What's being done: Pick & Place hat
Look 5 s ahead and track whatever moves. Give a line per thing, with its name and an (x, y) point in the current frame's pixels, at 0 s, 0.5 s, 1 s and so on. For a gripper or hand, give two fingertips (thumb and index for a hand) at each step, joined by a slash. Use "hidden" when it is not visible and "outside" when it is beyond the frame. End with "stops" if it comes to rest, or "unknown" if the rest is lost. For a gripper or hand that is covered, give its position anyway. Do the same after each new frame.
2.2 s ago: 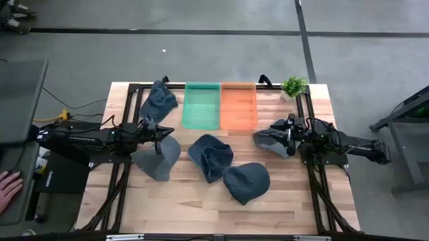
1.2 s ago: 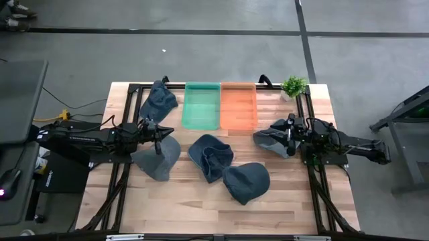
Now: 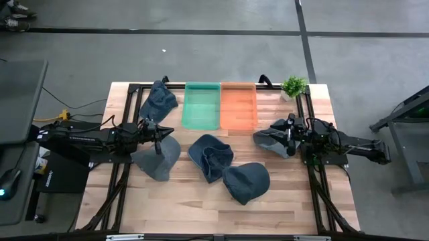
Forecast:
robot's left gripper: (174, 129)/(174, 130) (174, 129)/(174, 130) (176, 136)/(176, 137) (174, 135)/(174, 136) (175, 128)/(175, 128) (169, 127)/(169, 128) (155, 140)/(155, 140) (149, 145)/(158, 150) (146, 153)/(156, 158) (150, 148)/(158, 154) (155, 143)/(163, 151)

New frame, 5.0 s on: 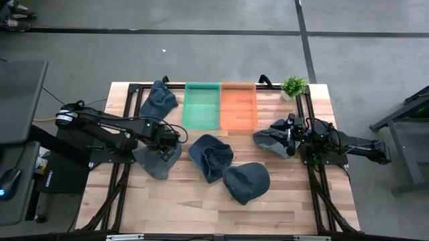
grey baseball cap: (158, 157) (158, 157) (158, 158) (160, 158) (173, 146) (192, 129) (199, 116) (201, 105) (201, 96) (201, 101) (202, 106)
human hand: outside outside outside outside outside outside outside (168, 240)/(162, 238) (177, 240)/(168, 235) (188, 239)/(180, 232) (196, 238)/(189, 230)
robot's left gripper: (155, 143)/(163, 151) (157, 146)/(163, 153) (160, 150)/(160, 151) (158, 151)/(158, 151) (172, 138)/(172, 138) (191, 121)/(191, 121) (195, 109)/(195, 109) (197, 98)/(197, 98) (198, 90)/(198, 90) (199, 94)/(199, 94) (199, 98)/(199, 98)

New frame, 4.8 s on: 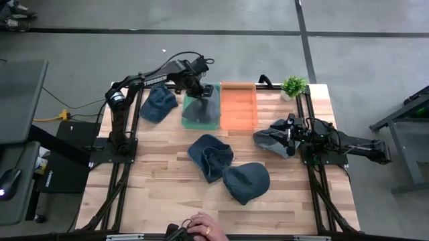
robot's left gripper: (200, 98)/(200, 98) (197, 99)/(197, 99) (201, 102)/(201, 102) (199, 102)/(205, 103) (200, 100)/(207, 102) (202, 91)/(209, 94) (210, 90)/(215, 95) (211, 103)/(214, 111) (200, 124)/(200, 133) (192, 124)/(191, 134) (192, 123)/(192, 132)

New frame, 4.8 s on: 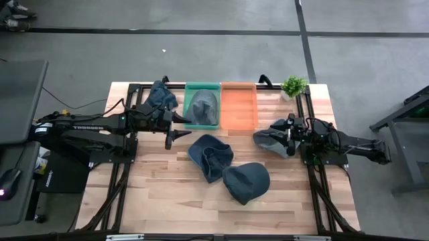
robot's right gripper: (269, 135)/(270, 127) (269, 135)/(270, 127) (269, 134)/(270, 127) (269, 136)/(269, 129) (271, 128)/(274, 120) (271, 138)/(275, 131) (274, 156)/(276, 147) (268, 169)/(269, 160) (264, 168)/(265, 159) (271, 162)/(273, 152) (274, 157)/(277, 146)

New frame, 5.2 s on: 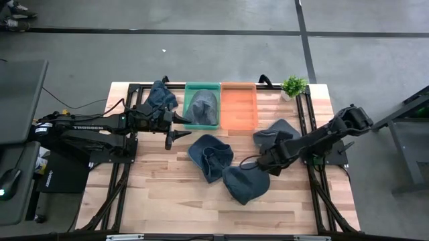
grey baseball cap: (278, 139) (278, 139) (277, 139) (271, 138) (265, 136) (259, 134) (253, 133) (246, 131) (233, 130) stops
robot's right gripper: (274, 156)/(277, 145) (273, 151)/(277, 142) (276, 153)/(277, 149) (270, 152)/(270, 152) (256, 144)/(256, 144) (251, 132)/(251, 132) (249, 124)/(249, 124) (237, 123)/(237, 123) (224, 118)/(224, 118) stops

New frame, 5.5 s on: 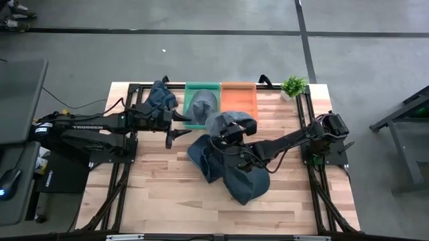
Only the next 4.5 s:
grey baseball cap: (231, 128) (228, 129) (226, 129) (223, 131) (219, 133) stops
robot's left gripper: (192, 121)/(192, 131) (197, 114)/(195, 124) (197, 109)/(195, 118) (200, 113)/(198, 121) (204, 106)/(198, 117) (208, 115)/(201, 127) (208, 119)/(200, 130) (210, 125)/(202, 136) (211, 130)/(207, 135) (209, 133)/(209, 133)
robot's right gripper: (222, 116)/(223, 116) (219, 117)/(219, 117) (218, 119)/(218, 119) (215, 121)/(215, 121) (210, 125)/(210, 125) (209, 124)/(209, 124) (207, 126)/(207, 126) (203, 125)/(203, 125) stops

